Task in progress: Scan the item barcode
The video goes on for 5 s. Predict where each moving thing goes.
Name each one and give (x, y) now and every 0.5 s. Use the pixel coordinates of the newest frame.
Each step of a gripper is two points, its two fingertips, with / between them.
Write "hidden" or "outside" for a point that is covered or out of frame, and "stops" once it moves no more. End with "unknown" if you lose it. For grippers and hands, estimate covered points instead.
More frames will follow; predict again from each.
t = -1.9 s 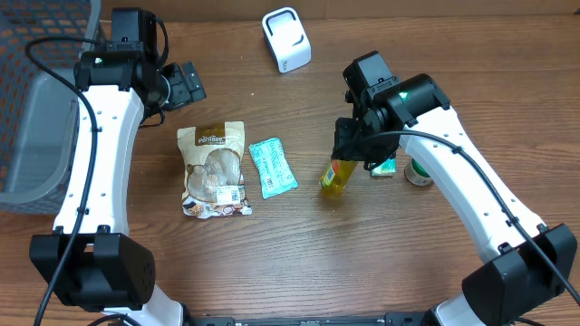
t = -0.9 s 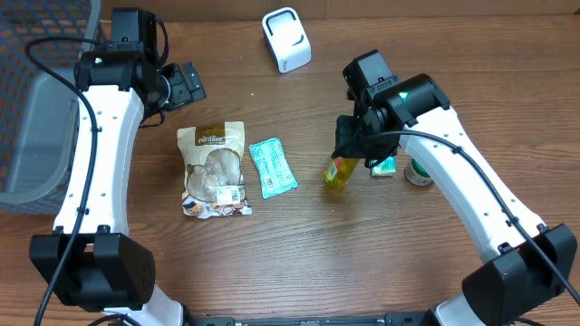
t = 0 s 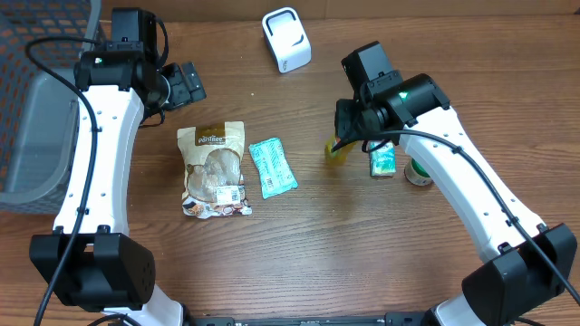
yellow liquid bottle: (344, 140) (333, 80) (322, 30) hidden (300, 14) (299, 9) (295, 10) (299, 7) (315, 8) hidden (396, 110)
robot's right gripper: (342, 126)/(354, 127) (334, 71)/(347, 71) (322, 30)/(335, 26) (302, 22)/(313, 13) (290, 27)/(296, 18) (288, 24)/(294, 15) (286, 26)/(293, 18) (292, 6)/(302, 1) (299, 17)/(310, 11) (362, 52)/(374, 50) (396, 95)/(408, 96)

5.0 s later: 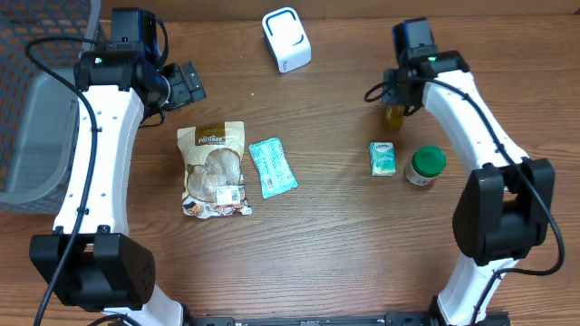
yellow liquid bottle: (396, 110) (406, 129) stops
robot's left gripper: (153, 111)/(196, 91) (153, 111)/(196, 91) (153, 111)/(196, 91) (153, 111)/(196, 91) (153, 111)/(196, 91) (153, 111)/(196, 91) (155, 117)/(199, 97) (180, 146)/(222, 130) (215, 141)/(215, 141) (252, 154)/(252, 154) (252, 159)/(252, 159)
robot's right gripper: (396, 95)/(408, 96) (403, 113)/(421, 116) (393, 88)/(431, 96) (342, 79)/(382, 85) (277, 122)/(317, 119) (259, 136)/(299, 130) (259, 136)/(299, 130) (269, 144)/(298, 140) (292, 156)/(307, 159) (299, 162)/(306, 163) (304, 154)/(309, 155)

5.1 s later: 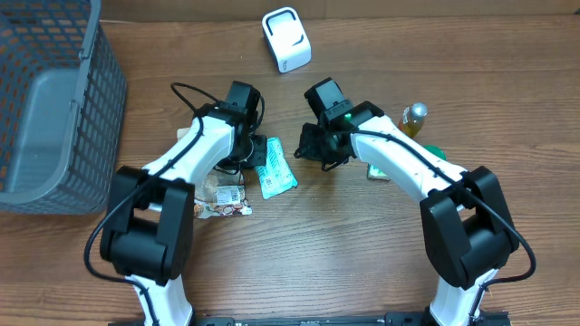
flat teal wipes packet: (273, 168) (291, 166) (292, 166) (292, 166) (292, 166) (291, 165) (292, 164) (291, 168) stops
robot's left gripper: (252, 164)/(252, 164) (270, 168)/(271, 168) (266, 175)/(266, 175) (255, 176)/(255, 176) (259, 165)/(260, 165) (265, 162)/(265, 162) (281, 150)/(281, 150) (285, 153)/(286, 153) (265, 153)/(266, 153) (259, 160)/(260, 160) (278, 165)/(278, 165)
robot's right gripper: (308, 153)/(312, 155) (312, 161)/(324, 164) (320, 149)/(329, 151) (322, 152)/(327, 154) (322, 151)/(325, 152) (321, 161)/(325, 162) (303, 186)/(307, 187) (298, 205)/(303, 206) (309, 171)/(337, 180) (307, 161)/(334, 169) (308, 154)/(335, 161)

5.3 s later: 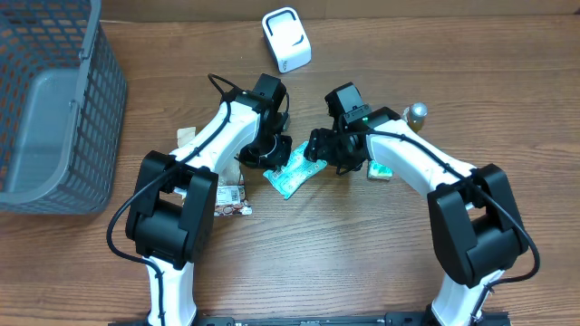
flat teal wipes packet: (295, 169) (294, 169) (293, 169) (292, 168) (291, 169) (289, 171) (289, 176) (289, 182) (290, 186) (292, 185) (301, 177)
robot's left gripper: (277, 168)/(277, 168) (278, 170)/(278, 170) (277, 169)/(277, 169) (276, 170)/(276, 170) (274, 169)/(274, 169) (273, 168)/(273, 168) (262, 139)/(263, 139) (192, 120)/(212, 116) (174, 125)/(215, 113) stops
robot's right gripper: (308, 156)/(334, 163) (306, 156)/(328, 162) (302, 155)/(314, 161) (299, 159)/(307, 163) (294, 162)/(303, 167) (297, 167)/(298, 167) (301, 171)/(301, 171) (302, 176)/(302, 176) (302, 175)/(303, 175) (304, 175)/(304, 175) (313, 168)/(313, 168)

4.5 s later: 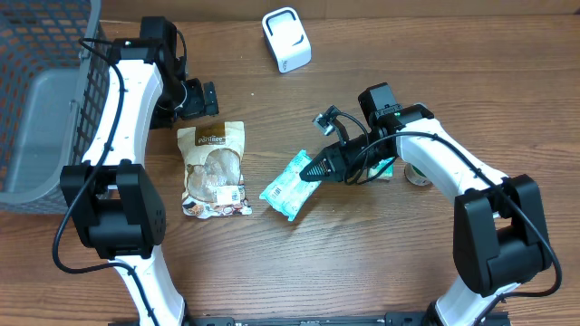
flat teal wipes packet: (292, 185) (301, 177) (306, 173) (308, 173) (307, 173) (307, 175) (306, 177) (303, 174) (301, 173) stops
robot's right gripper: (304, 175)/(304, 175) (313, 168)/(313, 168) (323, 163)/(324, 163) (320, 169)/(321, 170) (319, 170)/(322, 171) (310, 167)/(336, 178) (307, 155)/(338, 165) (315, 173)/(327, 176) (306, 174)/(331, 181) (307, 175)/(322, 181) (309, 177)/(310, 177)

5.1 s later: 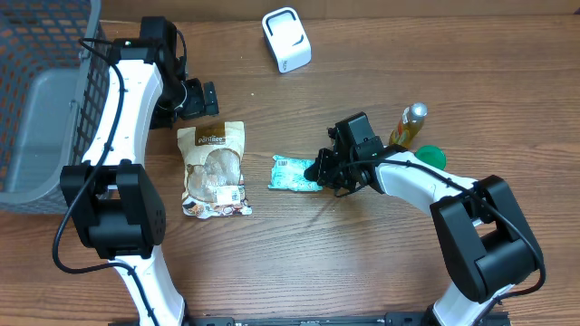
flat teal wipes packet: (296, 174) (278, 181) (278, 187) (278, 188) (278, 188) (285, 187) (294, 184) (295, 183) (294, 181) (294, 180) (297, 121)
robot's right gripper: (309, 177)/(309, 177) (292, 179)/(292, 179) (292, 185)/(292, 185) (292, 185)/(292, 185) (292, 185)/(292, 185) (293, 184)/(293, 184) (307, 182)/(307, 182) (308, 182)/(308, 182) (309, 182)/(309, 182) (307, 179)/(307, 179) (303, 141)/(303, 141)

